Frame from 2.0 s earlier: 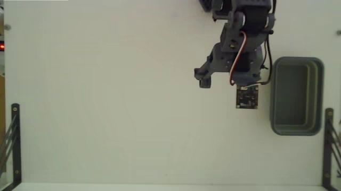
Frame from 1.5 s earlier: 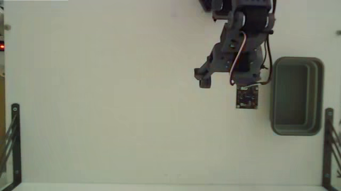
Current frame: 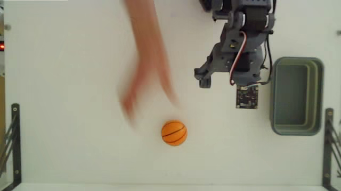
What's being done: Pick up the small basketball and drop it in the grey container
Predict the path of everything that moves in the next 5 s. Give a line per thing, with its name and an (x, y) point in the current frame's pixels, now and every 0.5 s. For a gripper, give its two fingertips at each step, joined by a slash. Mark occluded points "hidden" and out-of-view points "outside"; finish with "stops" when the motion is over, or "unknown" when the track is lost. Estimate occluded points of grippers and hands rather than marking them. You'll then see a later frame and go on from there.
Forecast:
small orange basketball: (174, 133) (167, 133) (155, 145) (151, 149) (156, 144) (158, 139) stops

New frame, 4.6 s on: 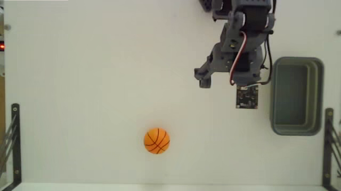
gripper: (232, 77)/(231, 34) (232, 77)/(231, 34) (232, 77)/(231, 34) (232, 77)/(231, 34) (232, 77)/(231, 34) (222, 77)/(227, 35) (209, 74)/(221, 34) (200, 71)/(216, 33) (200, 71)/(216, 33) (195, 81)/(212, 42) (190, 93)/(207, 54)

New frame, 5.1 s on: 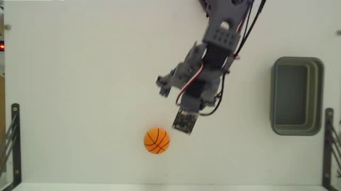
gripper: (189, 96)/(206, 56) (184, 107)/(201, 67) (180, 118)/(197, 78) (176, 127)/(193, 87) (168, 132)/(187, 93) (165, 138)/(183, 100) (163, 144)/(182, 105) (163, 145)/(181, 106) (163, 145)/(181, 106) (162, 145)/(180, 107) (162, 145)/(180, 108)

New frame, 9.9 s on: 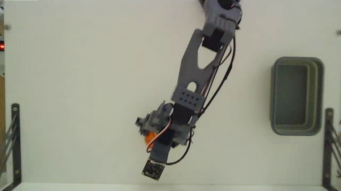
small orange basketball: (158, 138) (158, 140) (158, 140) (166, 144) (192, 148) (227, 145) (264, 134) (293, 119) (307, 111) (301, 110) (295, 109)
gripper: (164, 140)/(179, 110) (165, 141)/(180, 109) (165, 141)/(180, 109) (171, 143)/(185, 111) (199, 147)/(207, 112) (235, 144)/(234, 107) (274, 130)/(262, 95) (300, 113)/(280, 80) (312, 103)/(289, 72) (313, 103)/(289, 72) (313, 103)/(286, 67)

